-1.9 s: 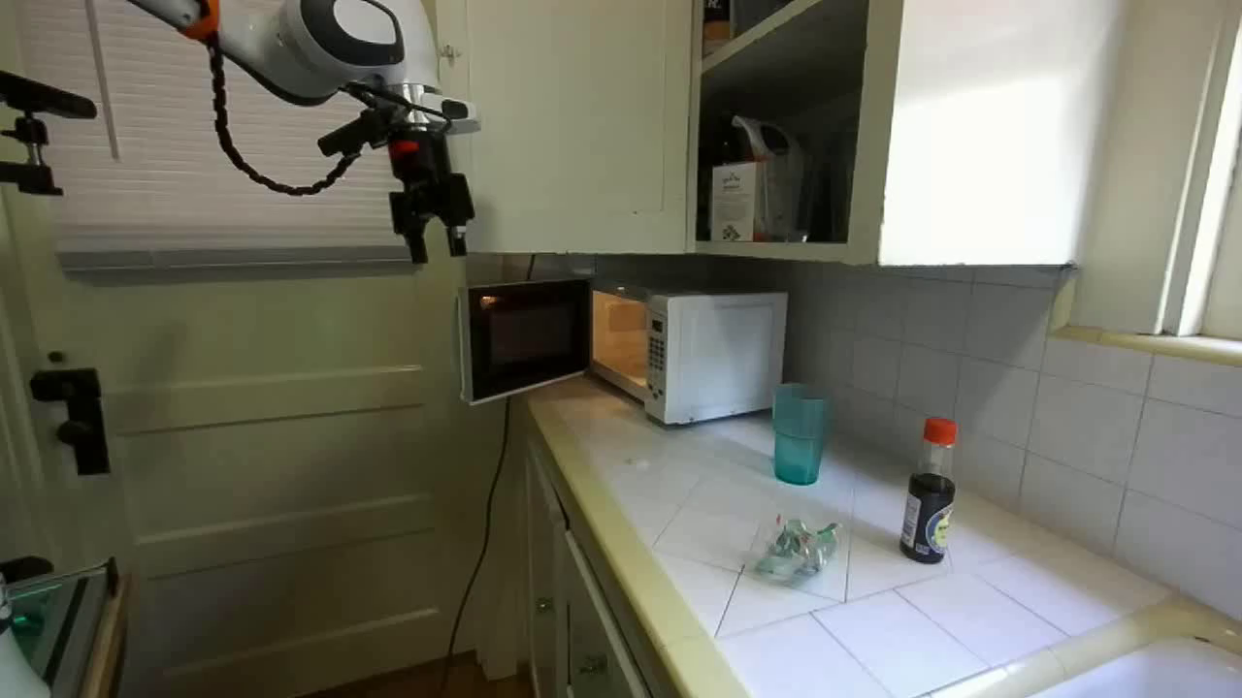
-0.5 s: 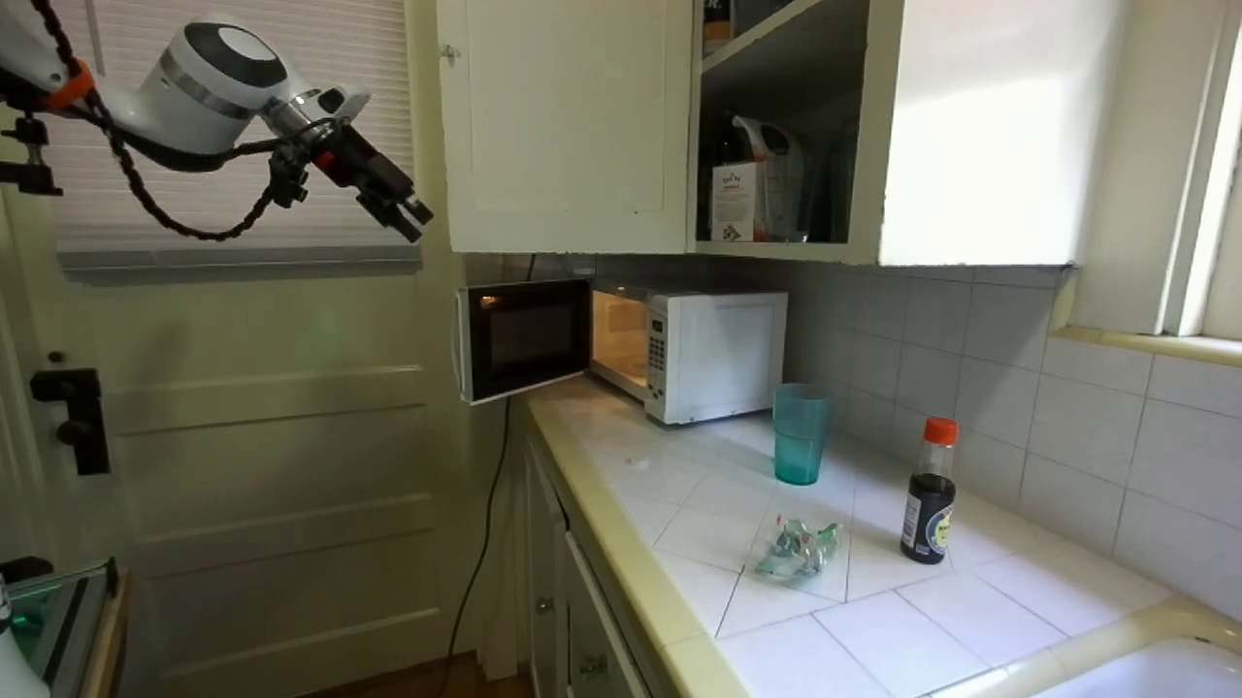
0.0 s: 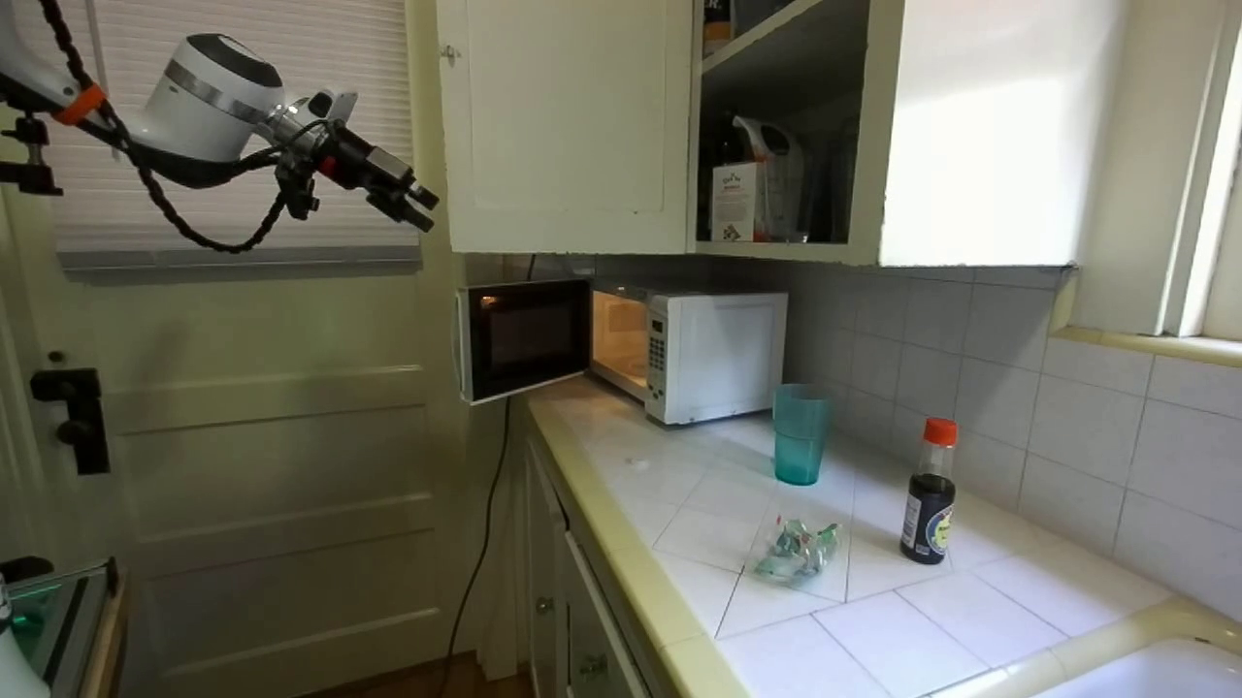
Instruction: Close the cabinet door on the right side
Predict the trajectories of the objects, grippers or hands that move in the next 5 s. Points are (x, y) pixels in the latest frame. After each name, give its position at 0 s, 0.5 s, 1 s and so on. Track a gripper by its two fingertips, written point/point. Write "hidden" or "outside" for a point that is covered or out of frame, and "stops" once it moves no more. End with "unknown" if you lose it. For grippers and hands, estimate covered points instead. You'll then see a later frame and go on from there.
cream wooden cabinet door: (567, 120) (567, 120) (567, 120) (571, 120) (572, 120) (572, 120) (574, 120) (590, 121) (605, 122) (619, 122) (651, 122)
gripper: (438, 205)/(433, 228) (448, 187)/(450, 212) (438, 188)/(453, 213) (419, 181)/(447, 204) (396, 185)/(424, 208) (444, 181)/(458, 209) (487, 188)/(489, 220) (476, 181)/(495, 212) (467, 173)/(505, 203) (483, 142)/(530, 167) (538, 87)/(597, 98)

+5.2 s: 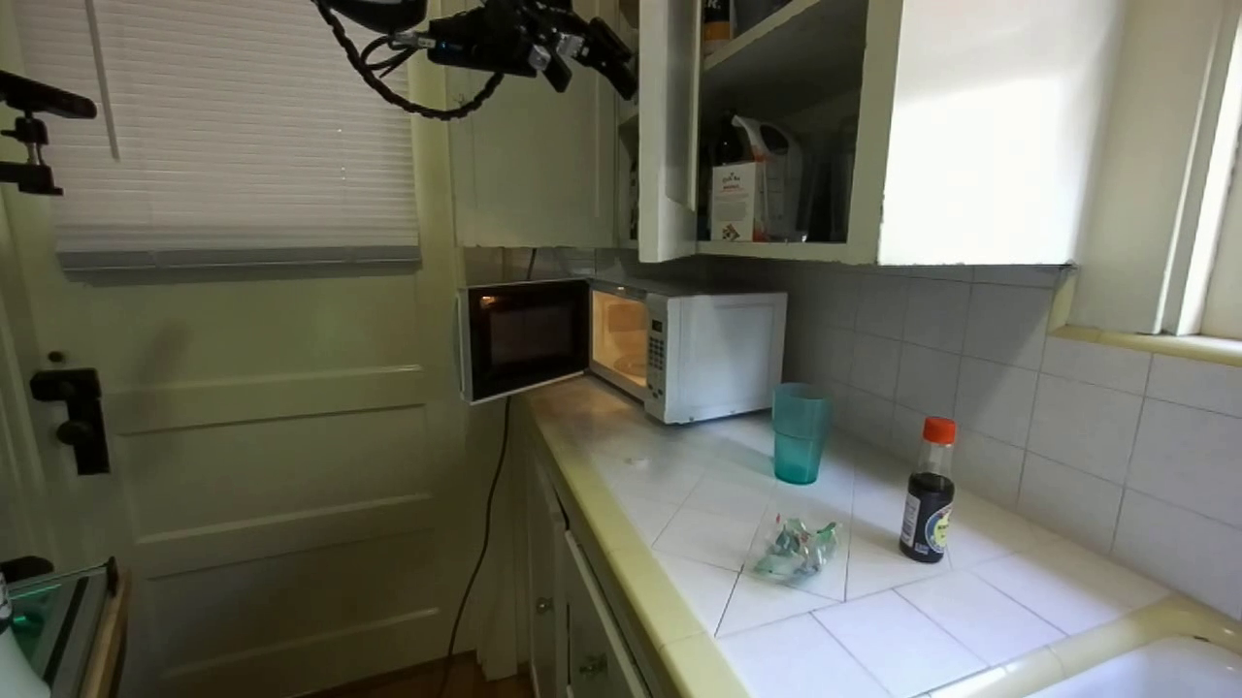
cream wooden cabinet door: (668, 122) (693, 122) (718, 122) (739, 122) (751, 122) (763, 122) (769, 122) stops
gripper: (568, 79)/(631, 89) (592, 64)/(653, 73) outside/(714, 7) outside/(779, 5) outside/(796, 10) outside/(791, 2) outside/(802, 11) outside/(777, 21) outside/(808, 7) (885, 27)/(827, 54) (871, 33)/(814, 60)

